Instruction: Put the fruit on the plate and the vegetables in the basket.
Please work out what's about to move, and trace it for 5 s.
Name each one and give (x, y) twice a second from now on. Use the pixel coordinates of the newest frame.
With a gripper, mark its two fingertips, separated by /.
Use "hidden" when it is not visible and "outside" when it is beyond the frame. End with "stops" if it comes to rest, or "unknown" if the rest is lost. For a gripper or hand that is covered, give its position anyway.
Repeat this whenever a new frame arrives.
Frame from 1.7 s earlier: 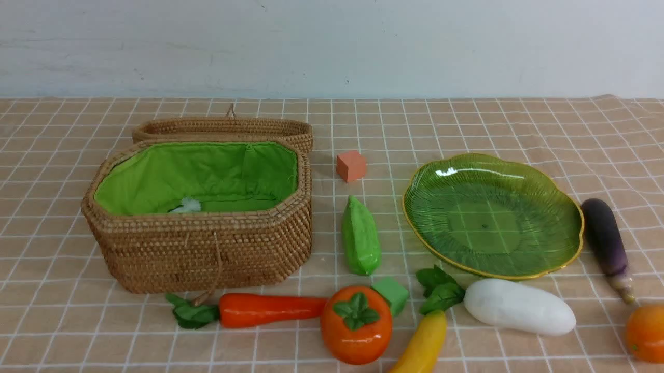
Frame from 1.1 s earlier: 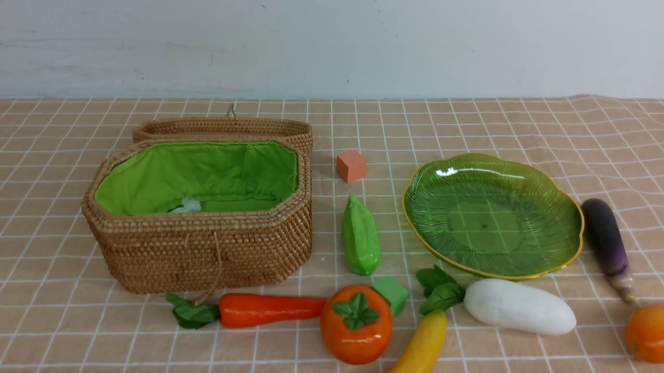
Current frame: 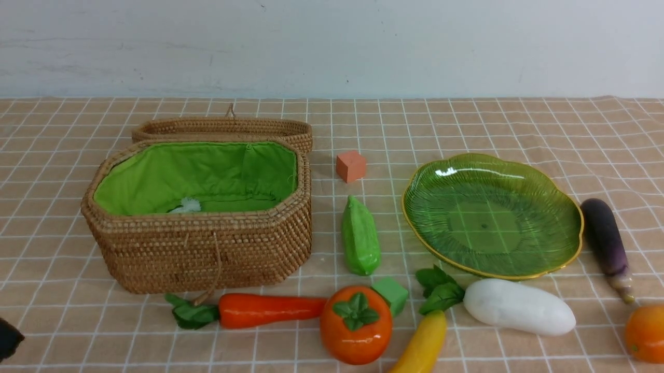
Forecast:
orange carrot with green leaves: (252, 310) (252, 310) (252, 310) (252, 309) (252, 308) (251, 307) (234, 327) (233, 331) (211, 256) (182, 164) (199, 185)
robot's left gripper: (4, 335)/(4, 335) outside outside (288, 332)/(291, 354) (303, 302)/(300, 342) (299, 302)/(300, 337) (282, 306)/(284, 338) (284, 321)/(286, 354) (252, 328)/(255, 351) (238, 119)/(247, 144) (243, 141)/(253, 170)

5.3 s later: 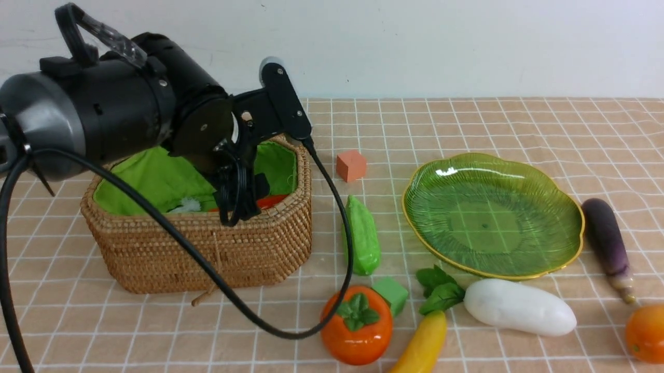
yellow banana: (417, 356) (417, 356) hidden hidden (407, 287) (463, 240) (498, 214) (495, 223) (492, 231) stops
orange persimmon: (356, 324) (356, 324) (353, 316) (350, 308) (350, 311) (350, 312) (350, 312) (350, 312) (350, 312) hidden hidden
robot's left gripper: (231, 146)/(251, 192) (367, 324)/(367, 325) (444, 332)/outside (424, 335)/(440, 363) (428, 301)/(451, 330) (494, 178)/(500, 208) (539, 207)/(544, 234) (542, 205)/(551, 246) (486, 230)/(492, 235) (375, 346)/(375, 346) (366, 309)/(391, 357)

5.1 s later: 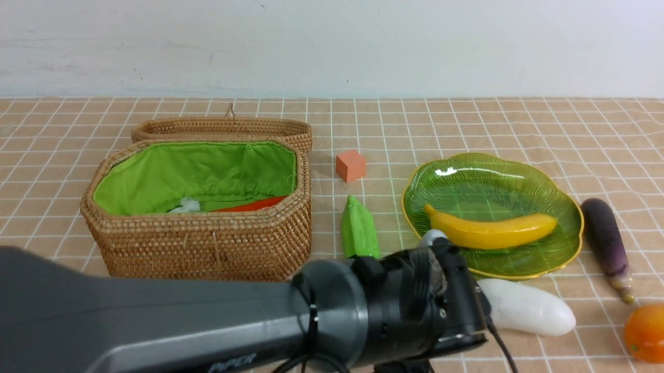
yellow banana: (492, 231) (492, 231) (492, 231) (492, 231) (492, 234) (494, 239) stops
orange persimmon: hidden hidden hidden (348, 298) hidden (511, 178) (526, 202) (516, 207) stops
green ridged gourd: (361, 236) (361, 236) (361, 236) hidden (361, 236) (361, 236) (360, 236) (359, 230) (344, 180) (292, 136) (219, 181)
robot's left gripper: (358, 311)/(384, 359) (349, 303)/(368, 337) (349, 295)/(372, 328) (425, 225)/(451, 258) (493, 175)/(517, 198) (469, 179)/(510, 209) (373, 203)/(398, 214) (347, 242)/(378, 255) (374, 166)/(410, 185) (211, 143)/(229, 177) (193, 156)/(215, 196)

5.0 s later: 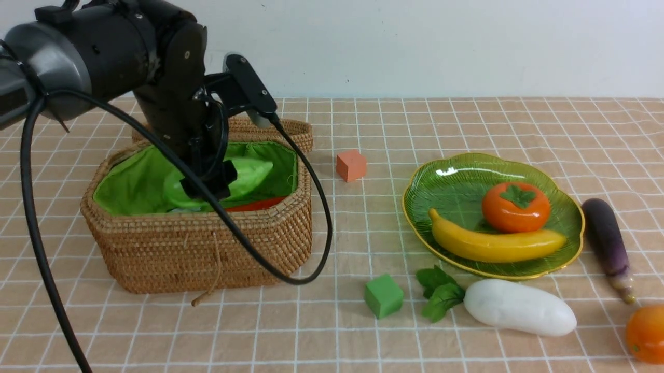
white radish with green leaves: (503, 304) (503, 304) (503, 304) (503, 304) (499, 307) (484, 290) (379, 196) (210, 103) (208, 176) (203, 188) (198, 199)
robot's left gripper: (194, 157)/(215, 195) (187, 143)/(205, 153) (173, 311)/(173, 311) outside outside (162, 372)/(162, 372) (146, 285)/(146, 285) (51, 214)/(51, 214) (45, 216)/(45, 216) (54, 222)/(54, 222) (56, 223)/(56, 223)
robot's right gripper: outside outside (571, 301)/(588, 288) (527, 329)/(550, 286) (515, 351)/(533, 314) (504, 369)/(522, 340) (394, 209)/(417, 177) (223, 164)/(243, 128) (239, 166)/(264, 118) (560, 92)/(565, 90) (610, 245)/(649, 247)

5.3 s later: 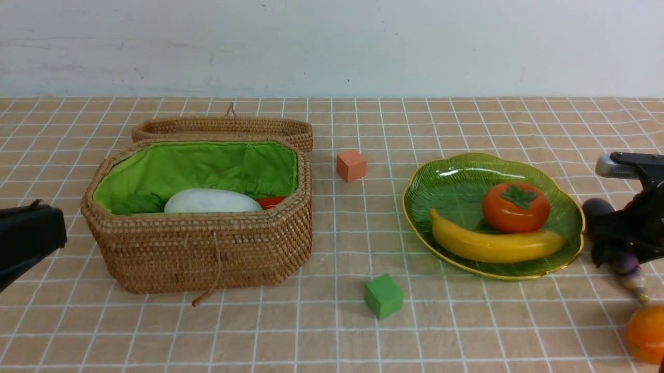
purple eggplant: (614, 248) (510, 230) (379, 208) (248, 187) (224, 192) stops
orange-yellow mango: (653, 334) (653, 334) (653, 334) (653, 334) (653, 334) (654, 335) (644, 327) (561, 270) (478, 212) (457, 199) (451, 197)
robot's left gripper: (56, 224)/(56, 224) (56, 243)/(56, 243) (66, 277)/(66, 277) (98, 301)/(98, 301) (148, 358)/(148, 358) (148, 372)/(148, 372) outside (155, 350)/(155, 351) (155, 338)/(156, 340) (85, 321)/(85, 321) outside
robot's right gripper: (593, 261)/(627, 262) (590, 183)/(616, 184) (232, 130)/(246, 102) (236, 147)/(264, 95) (629, 109)/(637, 107) outside (620, 319)/outside (448, 162)/(487, 162) (435, 167)/(476, 168) (611, 146)/(615, 145) outside

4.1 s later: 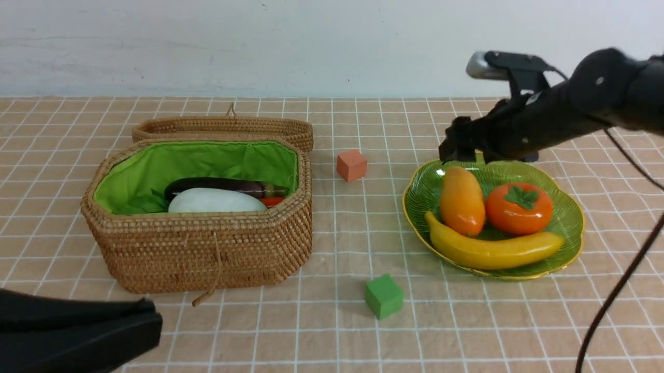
robot's left gripper: (155, 325)/(155, 326) (78, 344)/(78, 344) outside outside outside outside (91, 360)/(93, 362) outside stops
robot's right gripper: (441, 155)/(481, 155) (662, 186)/(662, 186) outside outside outside outside stops

